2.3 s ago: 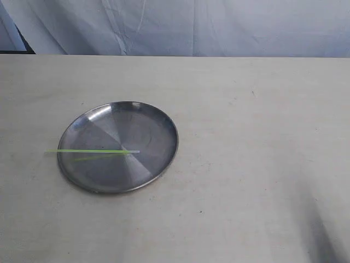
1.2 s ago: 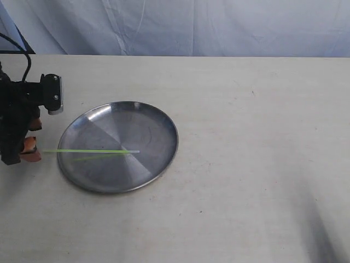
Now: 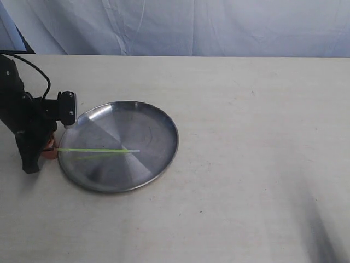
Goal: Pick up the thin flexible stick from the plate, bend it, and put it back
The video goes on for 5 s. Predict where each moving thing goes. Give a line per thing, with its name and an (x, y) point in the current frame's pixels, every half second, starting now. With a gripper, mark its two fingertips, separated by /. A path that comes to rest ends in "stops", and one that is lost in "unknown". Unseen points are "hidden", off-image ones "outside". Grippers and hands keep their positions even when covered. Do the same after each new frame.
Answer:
green glow stick: (92, 150) (96, 123) (115, 83) (148, 62) (169, 87) (178, 92) stops
robot's left gripper: (58, 153)/(57, 159) (49, 152)/(49, 154) (105, 123)/(106, 124) (125, 127)/(126, 127) (151, 158)/(151, 159) (152, 160)/(153, 161) stops
robot's right gripper: outside outside outside outside outside outside (235, 34)/(245, 63) (202, 43)/(218, 60) (186, 42)/(209, 57) (176, 33)/(195, 45) (178, 47)/(179, 48)

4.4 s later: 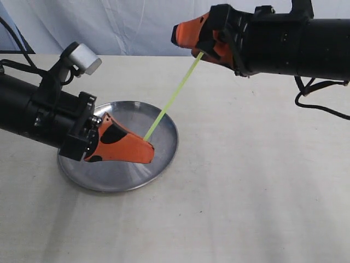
green glow stick: (178, 90) (179, 91) (179, 92) (180, 92) (180, 96) (181, 102) (187, 115) (180, 121) (172, 122) (163, 113) (163, 109)
robot's left gripper: (154, 157)/(154, 158) (153, 159)/(153, 160) (154, 151)/(154, 152) (154, 151)/(154, 152) (158, 148)/(158, 150) (164, 129)/(164, 131) (167, 106)/(167, 107) (164, 96)/(164, 96) (162, 126)/(162, 126) (155, 133)/(163, 140) (163, 155)/(164, 155)
robot's right gripper: (175, 34)/(199, 50) (178, 47)/(179, 47) (180, 47)/(180, 47) (175, 57)/(175, 57) (168, 68)/(168, 68) (166, 72)/(167, 72) (164, 78)/(164, 78) (154, 84)/(155, 84) (164, 78)/(165, 78) (151, 61)/(151, 61) (146, 56)/(146, 56)

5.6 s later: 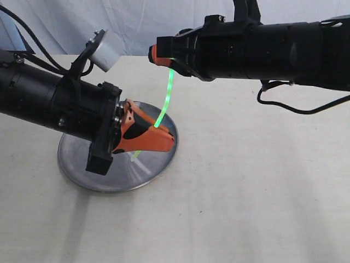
green glow stick: (166, 106) (168, 105) (172, 107) (180, 117) (177, 125) (173, 135) (170, 145) (163, 158) (157, 164) (156, 163) (157, 161)
robot's left gripper: (175, 143)/(175, 144) (174, 133)/(175, 134) (176, 132)/(176, 133) (177, 122)/(177, 124) (172, 128)/(172, 129) (162, 136)/(162, 137) (153, 140)/(154, 141) (149, 139)/(150, 140) (148, 151)/(149, 152) (148, 153)/(148, 154) (150, 150)/(151, 151)
robot's right gripper: (150, 57)/(150, 57) (148, 69)/(148, 70) (141, 82)/(141, 82) (143, 100)/(144, 100) (145, 106)/(145, 106) (145, 111)/(145, 111) (147, 131)/(147, 130) (156, 154)/(157, 153) (154, 168)/(154, 167) (156, 166)/(156, 165) (159, 162)/(159, 161)

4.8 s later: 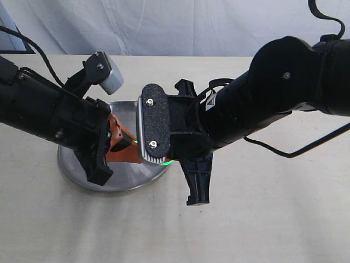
green glow stick: (156, 163) (158, 159) (154, 152) (139, 131) (125, 119) (119, 129) (116, 146) stops
robot's left gripper: (148, 153)/(148, 154) (151, 150)/(151, 151) (147, 154)/(148, 155) (137, 147)/(138, 148) (120, 128)/(121, 129) (126, 139)/(130, 141) (110, 120)/(122, 124) (68, 41)/(68, 41) (52, 26)/(53, 26) stops
robot's right gripper: (157, 165)/(157, 164) (159, 161)/(159, 160) (153, 164)/(153, 163) (149, 204)/(165, 171) (187, 153)/(209, 120) (204, 134)/(232, 101) (214, 135)/(236, 111) (228, 117)/(228, 116) (226, 114)/(226, 113) outside outside

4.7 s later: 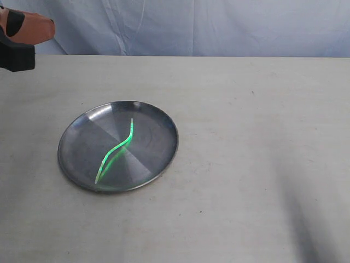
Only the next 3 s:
robot's left gripper: (52, 28)/(52, 28) (52, 28)/(52, 28) (52, 27)/(52, 27) (13, 27)/(14, 27) outside outside outside

